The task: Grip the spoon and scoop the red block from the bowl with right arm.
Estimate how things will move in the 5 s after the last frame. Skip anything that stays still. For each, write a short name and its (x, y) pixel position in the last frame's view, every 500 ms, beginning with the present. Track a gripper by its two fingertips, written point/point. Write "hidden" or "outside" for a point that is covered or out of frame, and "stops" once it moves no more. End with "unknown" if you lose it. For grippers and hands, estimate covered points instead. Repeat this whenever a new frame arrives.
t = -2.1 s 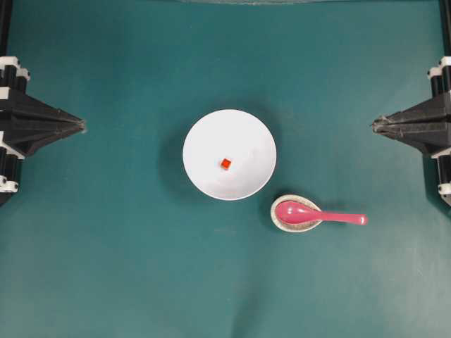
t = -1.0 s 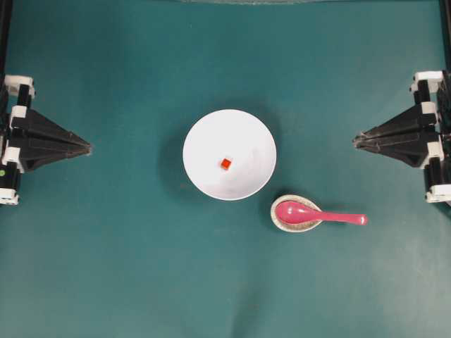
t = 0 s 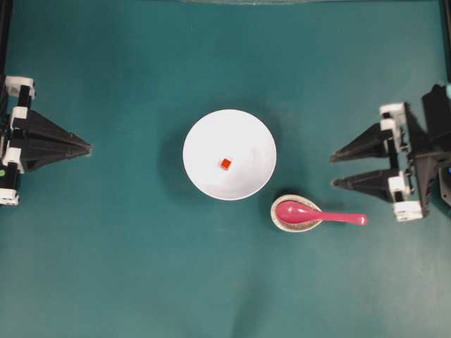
robot's right gripper: (339, 193)/(335, 152) (328, 226)/(323, 188) (330, 236)/(328, 200) (326, 233)/(326, 197) (331, 231)/(331, 195) (334, 233)/(332, 197) (333, 230)/(332, 196) (333, 227)/(332, 198) (333, 226)/(332, 200) (334, 225)/(333, 200) (337, 227)/(336, 201)

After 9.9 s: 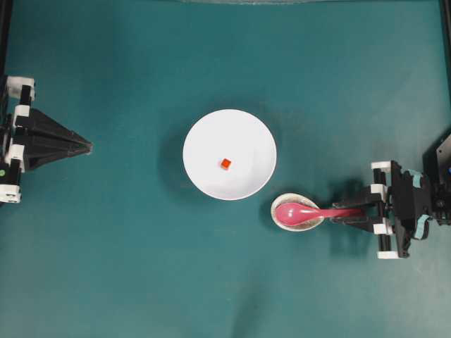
pink spoon: (315, 213) (315, 215) (321, 216) (308, 178) (289, 149) (267, 136) (244, 144) (253, 143) (255, 160) (252, 159) (244, 157)
small red block: (225, 164) (225, 164) (225, 164) (225, 164) (225, 164) (225, 164) (225, 164) (225, 164) (225, 164) (224, 163) (217, 158)
robot's right gripper: (338, 224)/(337, 200) (338, 225)/(337, 201) (346, 225)/(344, 201) (337, 190)/(335, 164) (322, 160)/(322, 134) (300, 146)/(301, 121) (275, 153)/(279, 131) (282, 148)/(287, 126) (280, 166)/(285, 143) (276, 165)/(281, 143) (272, 166)/(277, 144)

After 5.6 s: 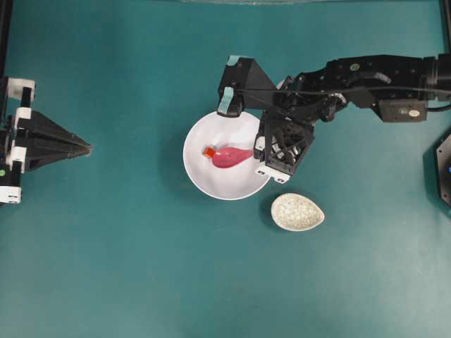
pink spoon: (235, 156) (231, 154) (224, 150) (223, 148) (221, 144) (225, 143) (231, 142) (239, 143) (248, 145) stops
small red block: (209, 152) (207, 150) (201, 145) (198, 143) (194, 139) (200, 139) (208, 140) (219, 141) (228, 143) stops
robot's right gripper: (256, 161)/(262, 139) (251, 159)/(257, 138) (245, 156)/(252, 135) (243, 154)/(249, 133) (242, 150)/(248, 129) (240, 148)/(246, 127) (252, 150)/(259, 128) (267, 154)/(272, 131) (273, 158)/(278, 135) stops

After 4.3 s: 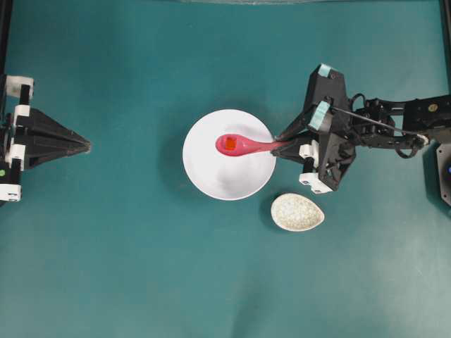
pink spoon: (251, 146) (249, 144) (250, 141) (246, 139) (243, 131) (250, 124) (252, 123) (253, 119) stops
small red block: (230, 144) (229, 141) (228, 138) (224, 137) (220, 129) (228, 122) (229, 120) (230, 117) stops
robot's right gripper: (275, 158)/(280, 136) (274, 157)/(279, 135) (278, 154)/(283, 131) (276, 153)/(280, 129) (273, 144)/(277, 119) (283, 137)/(287, 112) (284, 136)/(288, 111) (284, 133)/(288, 108) stops

